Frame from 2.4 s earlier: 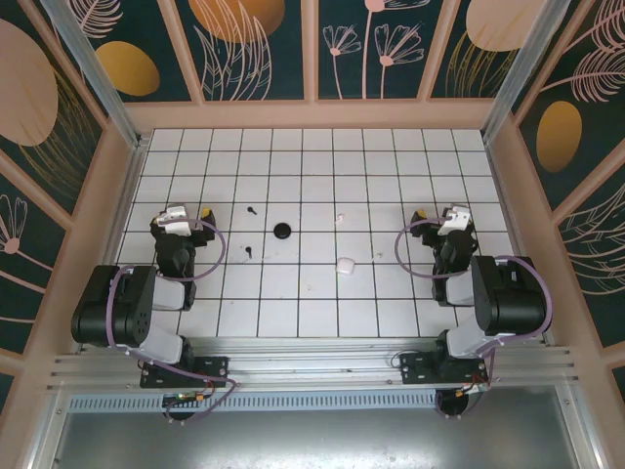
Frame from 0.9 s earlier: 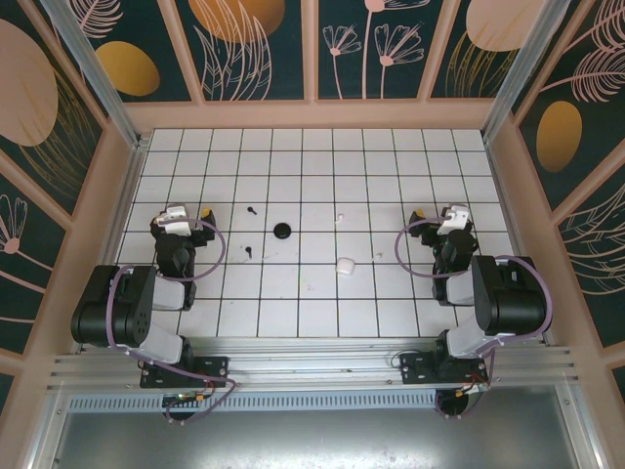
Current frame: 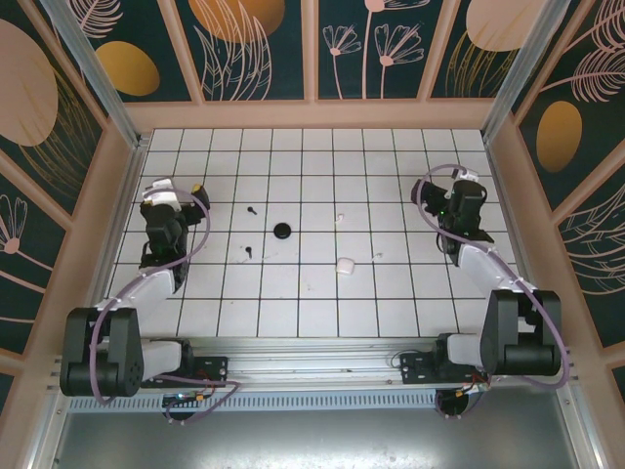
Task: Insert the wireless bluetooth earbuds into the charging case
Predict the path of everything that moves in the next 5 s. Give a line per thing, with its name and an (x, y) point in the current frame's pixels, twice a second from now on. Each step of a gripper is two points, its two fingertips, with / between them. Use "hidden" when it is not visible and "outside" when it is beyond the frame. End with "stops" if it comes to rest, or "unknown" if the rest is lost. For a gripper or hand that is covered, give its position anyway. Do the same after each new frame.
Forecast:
white charging case: (345, 266) (345, 266) (345, 266) hidden hidden hidden hidden hidden hidden hidden (338, 211)
robot's left gripper: (159, 196)/(194, 187) (181, 208)/(212, 198) (231, 237)/(257, 232) (258, 260)/(282, 259) (261, 259)/(284, 257) (278, 246)/(296, 252) (315, 237)/(328, 251) (339, 225)/(345, 231) (340, 224)/(343, 226) (331, 217)/(333, 219) (336, 215)/(336, 217)
robot's right gripper: (422, 184)/(452, 196) (353, 246)/(379, 254) (337, 259)/(364, 266) (331, 263)/(356, 270) (336, 264)/(354, 268) (337, 248)/(351, 253) (339, 217)/(351, 224) (338, 219)/(348, 227) (334, 215)/(352, 228) (364, 199)/(375, 204) (349, 207)/(353, 208)

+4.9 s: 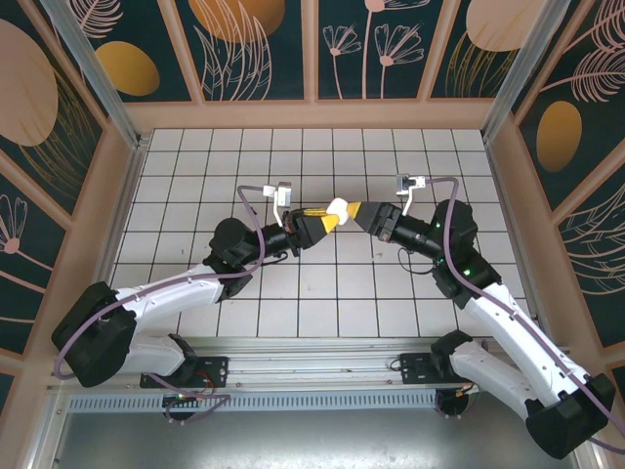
white charging case: (338, 211) (338, 211) (338, 210) (336, 212) (332, 216) (331, 224) (330, 230) (330, 230) (329, 229) (323, 227) (320, 229)
robot's left gripper: (336, 215)/(336, 216) (336, 215)/(336, 217) (337, 215)/(337, 216) (332, 216)/(337, 221) (299, 210)/(315, 225) (303, 219)/(315, 240) (320, 229)/(323, 240) (327, 230)/(328, 237) (326, 230)/(327, 233) (318, 230)/(319, 233) (314, 231)/(315, 233)
robot's right gripper: (349, 207)/(355, 209) (346, 210)/(349, 211) (342, 209)/(343, 209) (341, 214)/(343, 213) (335, 214)/(338, 212) (333, 224)/(335, 219) (334, 230)/(335, 225) (333, 232)/(334, 227) (332, 234)/(334, 223) (330, 229)/(335, 218) (329, 226)/(335, 217)

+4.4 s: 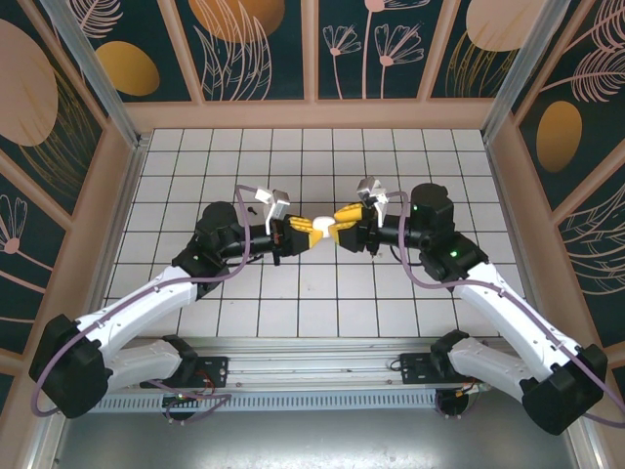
white charging case: (323, 227) (320, 229) (317, 231) (309, 230) (301, 230) (293, 230) (292, 236) stops
robot's left gripper: (319, 230)/(320, 232) (315, 231)/(316, 233) (314, 235)/(315, 238) (303, 230)/(304, 232) (295, 232)/(297, 234) (290, 234)/(292, 236) (289, 242)/(291, 244) stops
robot's right gripper: (330, 228)/(336, 217) (330, 226)/(336, 217) (328, 218)/(335, 211) (333, 216)/(340, 208) (343, 209)/(353, 210) (350, 226)/(355, 229) (341, 211)/(346, 215) (340, 213)/(348, 218) (338, 215)/(344, 218) (337, 218)/(340, 219) (340, 224)/(343, 224)

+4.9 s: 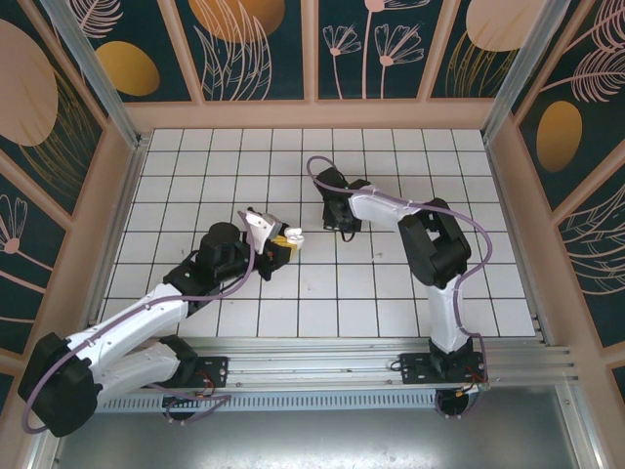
white charging case: (294, 237) (303, 236) (311, 235) hidden hidden hidden hidden hidden hidden hidden hidden
robot's left gripper: (290, 243)/(293, 245) (299, 242)/(301, 244) (310, 240)/(311, 242) (316, 233)/(318, 235) (317, 233)/(319, 234) (318, 235)/(320, 236) (319, 235)/(320, 237) (320, 236)/(321, 238) stops
robot's right gripper: (339, 225)/(342, 226) (342, 208)/(346, 209) (333, 203)/(336, 203) (326, 212)/(330, 212) (323, 215)/(328, 215) (317, 220)/(322, 220) (317, 221)/(321, 219) (317, 221)/(321, 219) (321, 220)/(325, 218) stops

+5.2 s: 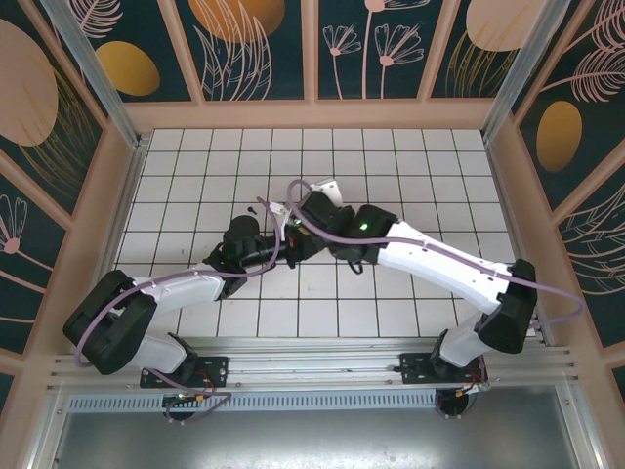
white charging case: hidden (307, 234) (277, 233) (279, 235) (283, 237) (290, 237) (292, 238) (292, 240) stops
white earbud: hidden (304, 234) (274, 233) (276, 236) (280, 238) (288, 238) (289, 239) (289, 241) stops
robot's left gripper: (323, 236)/(325, 238) (305, 239)/(307, 240) (276, 239)/(279, 240) (273, 242)/(276, 243) (283, 243)/(286, 244) (290, 245)/(292, 246) (291, 245)/(294, 246) (291, 248)/(293, 249) (291, 249)/(293, 250) (291, 249)/(293, 250) (297, 249)/(300, 250)
robot's right gripper: (329, 220)/(333, 219) (353, 235)/(358, 234) (336, 271)/(341, 269) (331, 267)/(343, 265) (347, 269)/(356, 274) (333, 266)/(341, 270) (329, 263)/(337, 267) (332, 264)/(340, 267) (336, 268)/(343, 271) (338, 269)/(342, 270) (335, 249)/(339, 249)

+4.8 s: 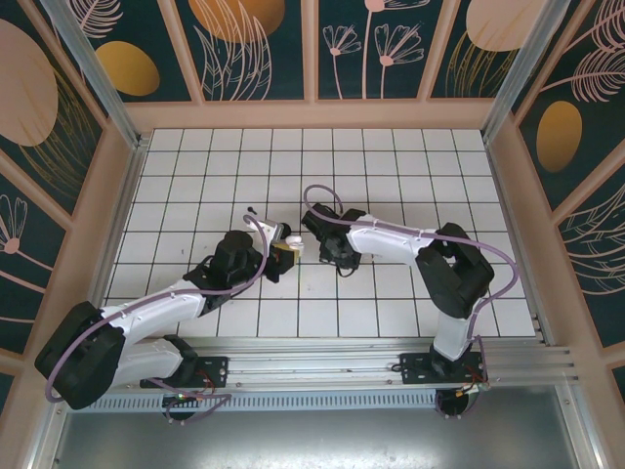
white charging case: (294, 243) (295, 244) (295, 245) (296, 246) (298, 248) (301, 248) (302, 248) (302, 248) (302, 248) (312, 248) hidden
white earbud: (291, 244) (292, 245) (292, 246) (293, 247) (295, 249) (298, 249) (299, 249) (299, 249) (299, 249) (310, 248) hidden
robot's left gripper: (293, 251)/(295, 252) (298, 250)/(300, 251) (294, 253)/(297, 254) (294, 253)/(297, 255) (297, 255)/(299, 256) (299, 255)/(301, 256) (299, 255)/(302, 257) (299, 255)/(302, 257) (299, 255)/(301, 256) (309, 252)/(311, 254) (322, 238)/(324, 240)
robot's right gripper: (338, 259)/(342, 260) (344, 250)/(348, 250) (348, 271)/(355, 271) (348, 268)/(356, 269) (357, 270)/(362, 274) (351, 266)/(356, 270) (346, 264)/(350, 268) (341, 268)/(346, 271) (344, 263)/(345, 264) (334, 233)/(334, 233) (338, 216)/(338, 216)

